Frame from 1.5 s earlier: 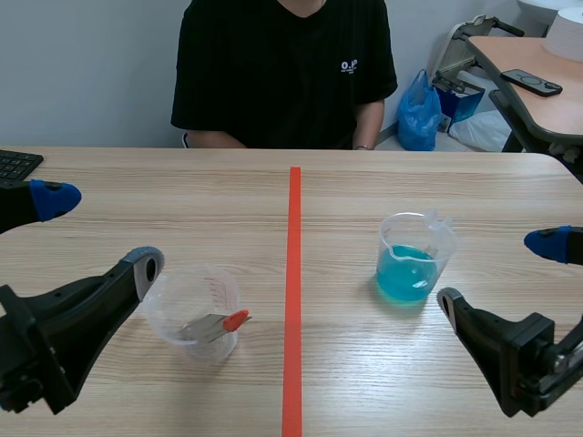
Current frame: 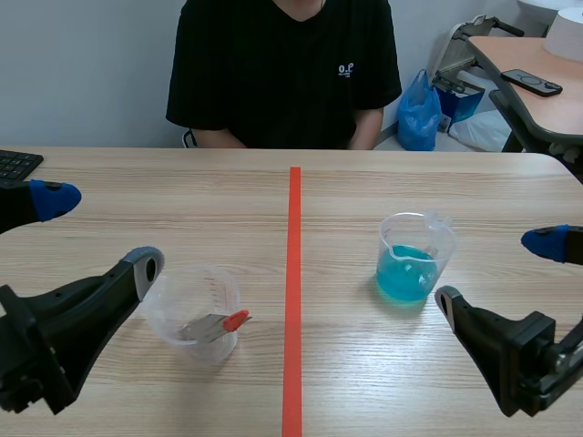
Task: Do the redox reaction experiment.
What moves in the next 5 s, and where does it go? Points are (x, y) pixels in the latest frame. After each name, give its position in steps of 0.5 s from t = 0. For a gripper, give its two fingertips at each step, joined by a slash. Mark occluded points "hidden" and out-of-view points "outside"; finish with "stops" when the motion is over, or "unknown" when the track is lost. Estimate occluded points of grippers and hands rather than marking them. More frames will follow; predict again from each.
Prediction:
metal plate with red clip: (213, 327) (213, 327) (213, 327) (213, 327) (213, 327) (213, 327) (213, 326) (212, 324) (210, 321) (214, 299) (218, 276)
robot's left gripper: (69, 196)/(144, 246) (69, 196)/(144, 246) (68, 194)/(143, 244) (63, 199)/(141, 249) (12, 317)/(41, 345) outside outside outside outside stops
robot's right gripper: (445, 296)/(524, 246) (439, 306)/(512, 251) (424, 327)/(481, 245) (326, 366)/(363, 252) (273, 371)/(301, 250) (265, 376)/(287, 257) (222, 375)/(250, 259) (231, 337)/(244, 283) (231, 311)/(234, 300) (225, 295)/(226, 292) (220, 226)/(222, 223)

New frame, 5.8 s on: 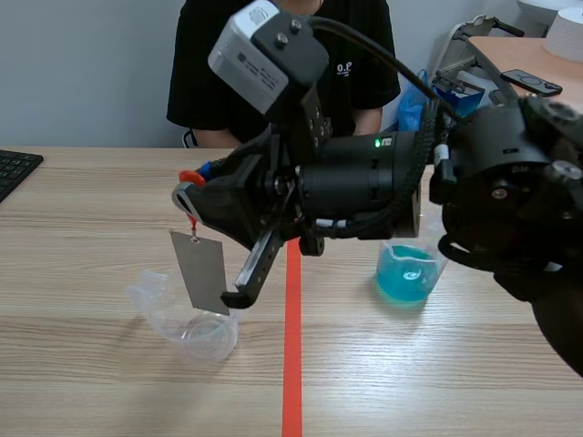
metal plate with red clip: (200, 261) (220, 207) (311, 176) (383, 160) (433, 155) (457, 157) (455, 151) (455, 151) (454, 153) (453, 157) (453, 158)
robot's left gripper: outside outside outside outside outside outside outside outside outside (105, 220)/(105, 220) (231, 185)/(231, 185)
robot's right gripper: (186, 196)/(188, 193) (203, 113)/(206, 111) (317, 80)/(319, 78) (412, 59)/(413, 58) (472, 64)/(473, 62) (490, 65)/(491, 64) (490, 61)/(491, 60) (490, 61)/(491, 60) (490, 61)/(491, 60) (485, 70)/(487, 69) (486, 70)/(487, 69)

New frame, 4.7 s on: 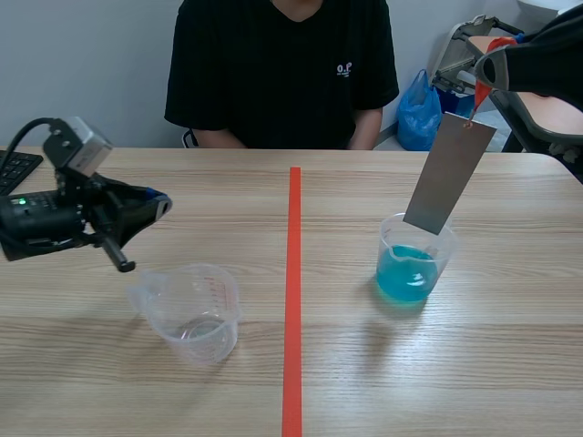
robot's left gripper: (160, 200)/(160, 200) (273, 189)/(273, 189) (374, 201)/(374, 201) (369, 197)/(369, 197) (366, 193)/(366, 193) (366, 193)/(366, 193) (364, 188)/(364, 188) (225, 165)/(225, 165) (60, 213)/(60, 213) outside outside

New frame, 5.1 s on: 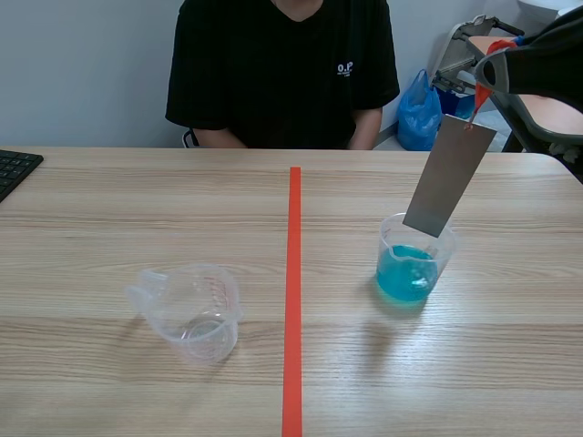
metal plate with red clip: (453, 161) (447, 176) (442, 190) (437, 220) (428, 228) (428, 228) (428, 228) (428, 228) (428, 228) (433, 215) (441, 188)
robot's right gripper: (485, 73)/(486, 72) (485, 77)/(487, 76) (476, 105)/(477, 104) (455, 155)/(456, 154) (446, 164)/(447, 163) (446, 164)/(447, 163) (446, 164)/(447, 163) (446, 164)/(447, 163) (446, 164)/(447, 163) (448, 161)/(449, 160) (465, 113)/(466, 113)

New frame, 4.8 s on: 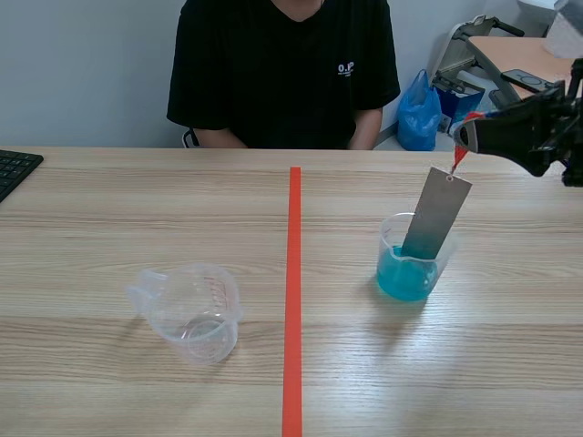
metal plate with red clip: (436, 208) (449, 165) (461, 144) (471, 136) (473, 134) (473, 135) stops
robot's left gripper: outside outside outside outside outside (24, 259)/(24, 259) (125, 207)/(125, 207) (234, 176)/(234, 176) (314, 166)/(314, 166) (369, 176)/(369, 176) (387, 163)/(387, 163)
robot's right gripper: (461, 136)/(462, 136) (489, 70)/(490, 69) (505, 43)/(506, 42) (514, 40)/(515, 39) (518, 35)/(518, 34) (518, 35)/(518, 34) (518, 37)/(518, 36) stops

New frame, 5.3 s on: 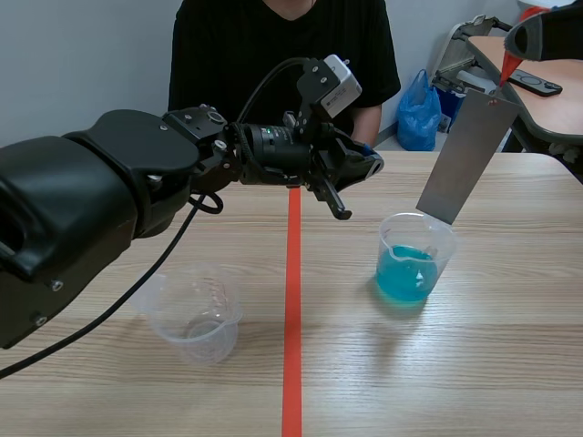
metal plate with red clip: (474, 139) (474, 139) (474, 139) (474, 139) (474, 139) (474, 139) (474, 139) (472, 142) (470, 146) (467, 150) (454, 184)
robot's left gripper: (376, 158)/(376, 158) (376, 167)/(376, 167) (375, 167)/(375, 167) (375, 167)/(375, 167) (375, 167)/(375, 167) (347, 162)/(347, 162) (176, 150)/(176, 150) (32, 246)/(32, 246) outside (25, 422)/(25, 422) outside
robot's right gripper: (517, 40)/(518, 39) (517, 40)/(518, 39) (517, 40)/(518, 39) (517, 40)/(518, 39) (517, 40)/(518, 39) (517, 40)/(518, 39) (517, 40)/(518, 39) (517, 40)/(518, 39) (517, 40)/(518, 39) (503, 58)/(504, 58) (480, 105)/(481, 104)

